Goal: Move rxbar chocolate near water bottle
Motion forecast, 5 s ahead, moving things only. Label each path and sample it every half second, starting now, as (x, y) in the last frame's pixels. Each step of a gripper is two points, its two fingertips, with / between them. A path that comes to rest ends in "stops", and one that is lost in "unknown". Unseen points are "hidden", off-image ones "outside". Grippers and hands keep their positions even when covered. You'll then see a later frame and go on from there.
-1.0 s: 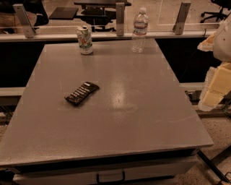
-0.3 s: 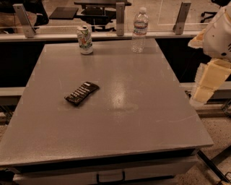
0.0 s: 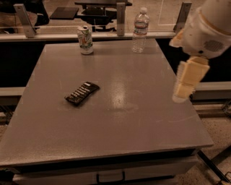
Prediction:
black chocolate rxbar: (82, 93) (82, 93) (82, 93) (82, 93) (82, 93) (82, 93) (82, 93) (82, 94) (82, 97) (86, 95) (99, 86)
robot gripper: (178, 100)/(171, 44) (150, 93)/(139, 43) (132, 92)/(117, 48) (116, 95)/(98, 54) (105, 100)/(85, 61) (101, 103)/(79, 67) (97, 104)/(75, 74) (92, 104)/(75, 81) (86, 100)/(79, 91) (90, 98)/(83, 89) (102, 90)/(96, 81)

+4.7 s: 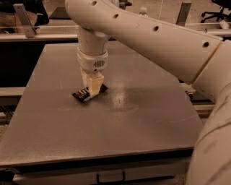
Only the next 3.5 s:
black chocolate rxbar: (90, 93) (103, 83) (119, 70) (134, 60) (143, 57) (147, 56) (148, 58) (149, 59)
robot gripper: (93, 96)/(87, 87) (106, 86)/(101, 77) (121, 74)/(118, 66) (136, 64)/(134, 55) (143, 61)/(142, 53) (147, 61)/(147, 52) (148, 63)/(147, 50) (149, 65)/(148, 48)

